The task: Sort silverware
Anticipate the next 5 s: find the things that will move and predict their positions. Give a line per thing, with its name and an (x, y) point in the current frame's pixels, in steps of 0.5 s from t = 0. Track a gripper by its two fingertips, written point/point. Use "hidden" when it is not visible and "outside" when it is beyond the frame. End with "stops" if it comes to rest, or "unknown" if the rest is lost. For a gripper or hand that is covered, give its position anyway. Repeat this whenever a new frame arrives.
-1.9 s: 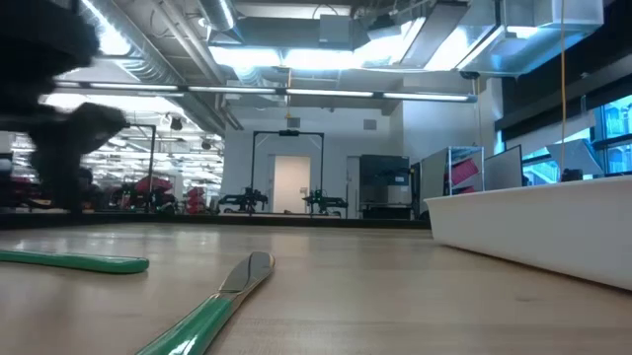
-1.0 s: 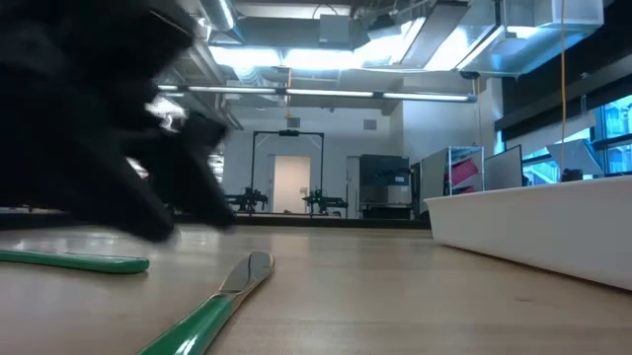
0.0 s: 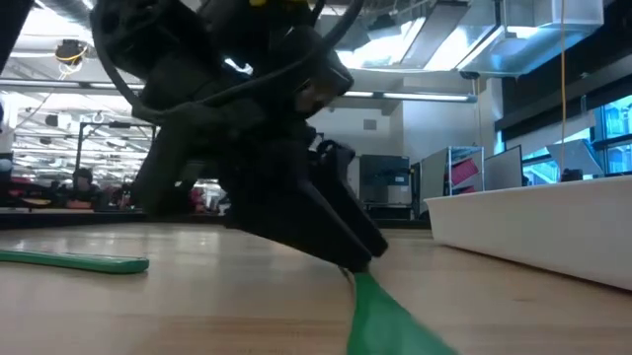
green-handled knife: (383, 311) (264, 255) (221, 247) (205, 245) (190, 245) (193, 244) (211, 245) (215, 230) (219, 221) (223, 220) (227, 219)
robot's left gripper: (373, 255)/(356, 267) (276, 246)/(276, 250) (253, 158)/(250, 161) (172, 236)/(170, 239) (164, 236)/(163, 237) (163, 156)/(160, 154) (155, 163)/(151, 162) (154, 176)/(133, 174) (162, 204)/(131, 213) (191, 227)/(170, 250) (171, 250)/(170, 250)
robot's right gripper: outside (572, 5)/(547, 42) (256, 99)/(284, 109) (175, 242)/(218, 221) (196, 295)/(215, 286) (211, 299)/(214, 298) (216, 253)/(219, 253) (207, 213)/(210, 214) (214, 216)/(217, 216) (210, 216)/(213, 217) (205, 215)/(213, 216)

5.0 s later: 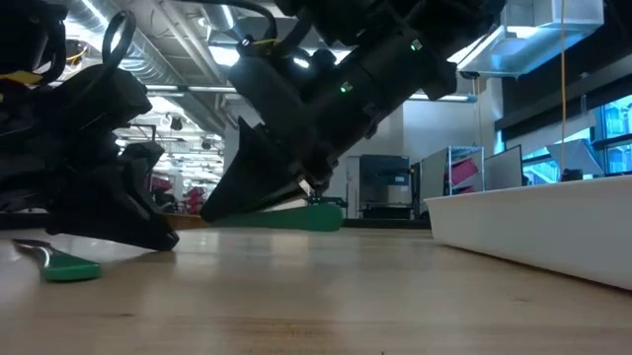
green-handled knife: (227, 219) (232, 217) (278, 205) hidden hidden hidden hidden hidden hidden hidden hidden
green-handled knife: (59, 261) (48, 263) (43, 264) (43, 264) (43, 264) (43, 264) (43, 264) (43, 264) (43, 264) (90, 260) (94, 258)
robot's left gripper: (171, 250)/(170, 250) (169, 252)/(169, 252) (171, 250)/(167, 253) (198, 227)/(193, 239) (203, 225)/(199, 235) (213, 223)/(212, 232) (224, 212)/(224, 217) (252, 173)/(246, 180) (52, 215)/outside (243, 152)/(235, 149) (68, 200)/(13, 199)
robot's right gripper: (205, 215)/(213, 216) (243, 241)/(254, 234) (288, 224)/(290, 224) (590, 106)/(591, 106) outside outside outside outside (426, 31)/(431, 54) (338, 32)/(347, 53) (228, 164)/(249, 173)

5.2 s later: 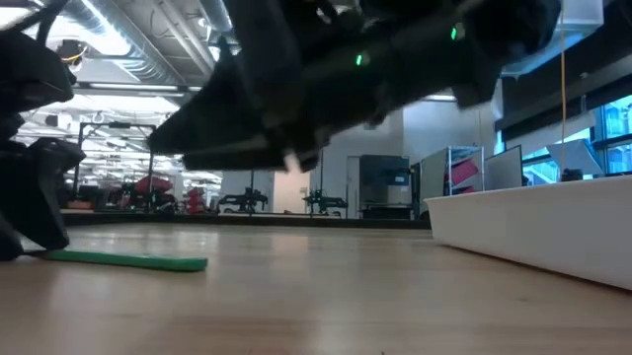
green-handled knife: (94, 257) (199, 250) (267, 246) (275, 244) (281, 243) (252, 246) (241, 250) (208, 258) (76, 264) (86, 264) (138, 252)
robot's left gripper: (63, 245)/(20, 254) (185, 237)/(179, 244) (180, 151)/(171, 148) (142, 196)/(137, 196) (133, 160)/(117, 155) (173, 170)/(160, 182) (188, 234)/(173, 259) (174, 247)/(156, 267) (170, 228)/(151, 245) (2, 98)/outside outside
robot's right gripper: (161, 149)/(191, 163) (166, 219)/(200, 213) (213, 224)/(241, 215) (243, 257)/(269, 254) (278, 285)/(281, 283) (271, 281)/(273, 280) (228, 280)/(230, 279) (216, 247)/(218, 248) (204, 223)/(207, 225) outside (180, 238)/(180, 238)

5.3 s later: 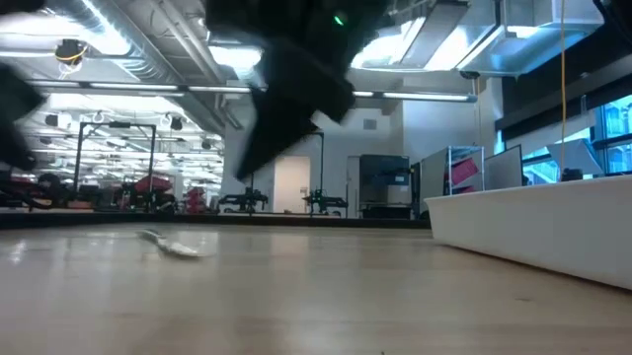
green-handled knife: (170, 246) (132, 244) (147, 243) (207, 246) (206, 245) (197, 245) (182, 247) (166, 249) (160, 249) (168, 246) (173, 232)
robot's left gripper: (25, 157)/(24, 156) (112, 224)/(112, 225) (175, 234)/(175, 234) (196, 189)/(196, 189) (131, 183)/(131, 183) (107, 179)/(107, 179) (83, 164)/(83, 164) (82, 162)/(82, 162) (82, 135)/(82, 135) (115, 124)/(92, 124) (143, 238)/(115, 261)
robot's right gripper: (234, 168)/(234, 168) (296, 257)/(296, 256) (352, 165)/(352, 165) (277, 175)/(278, 172) (230, 232)/(219, 218) (235, 301)/(230, 292) (197, 310)/(201, 306) (156, 259)/(175, 255) (205, 314)/(213, 308) (206, 310)/(207, 309) (204, 277)/(206, 278)

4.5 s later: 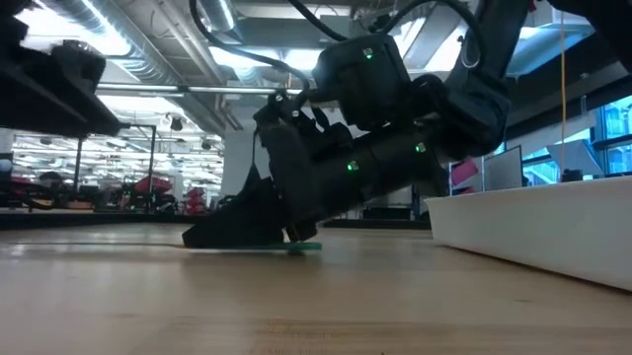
green-handled knife: (168, 246) (173, 232) (170, 242) (170, 243) (168, 242) (180, 242) (281, 220) (538, 108) hidden hidden hidden
robot's left gripper: (115, 124)/(92, 124) (143, 238)/(115, 261) (120, 273)/(118, 274) (119, 274)/(118, 274) (118, 274)/(118, 274) (112, 274)/(112, 274) (175, 169)/(167, 169) (195, 123)/(196, 122) (196, 161)/(200, 163) (198, 159)/(202, 160) (204, 183)/(205, 183)
robot's right gripper: (206, 310)/(207, 309) (204, 277)/(206, 278) (197, 269)/(201, 272) (255, 260)/(257, 257) (256, 191)/(262, 191) (257, 286)/(266, 278) (325, 261)/(327, 261) outside outside outside outside

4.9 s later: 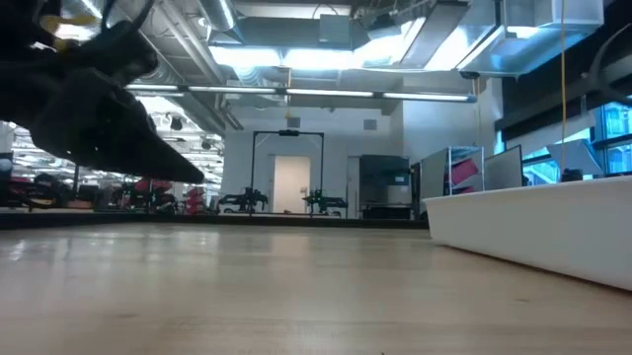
robot's left gripper: (201, 174)/(203, 174) (254, 157)/(256, 147) (314, 78)/(313, 68) (268, 79)/(268, 79) (205, 86)/(205, 86) (177, 102)/(177, 102) (168, 114)/(168, 114) stops
robot's right gripper: outside outside (530, 143)/(529, 143) (424, 64)/(424, 64) (489, 74)/(489, 74) (501, 97)/(500, 97) (498, 86)/(498, 86) (496, 109)/(496, 109) (500, 92)/(499, 92) stops

